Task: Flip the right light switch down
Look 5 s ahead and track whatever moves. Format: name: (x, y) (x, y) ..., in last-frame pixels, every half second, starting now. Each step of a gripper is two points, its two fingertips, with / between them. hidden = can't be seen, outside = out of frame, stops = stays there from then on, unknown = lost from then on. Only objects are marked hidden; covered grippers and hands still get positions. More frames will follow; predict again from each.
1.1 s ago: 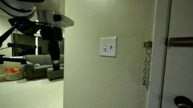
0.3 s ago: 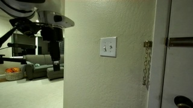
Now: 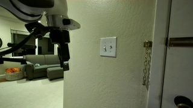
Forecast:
gripper: (66, 70)/(63, 68) (84, 66)/(76, 65) (95, 58)/(84, 58) (96, 57)/(84, 58) (102, 59)/(90, 59) (109, 55)/(98, 56) (112, 49)/(105, 50) (111, 47)/(108, 47) (111, 44)/(110, 44) (111, 44)/(109, 44) (110, 46)/(109, 46)

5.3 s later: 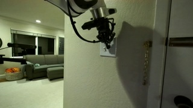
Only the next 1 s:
gripper: (109, 49)/(109, 49) (109, 50)/(108, 50) (106, 56)/(99, 56)

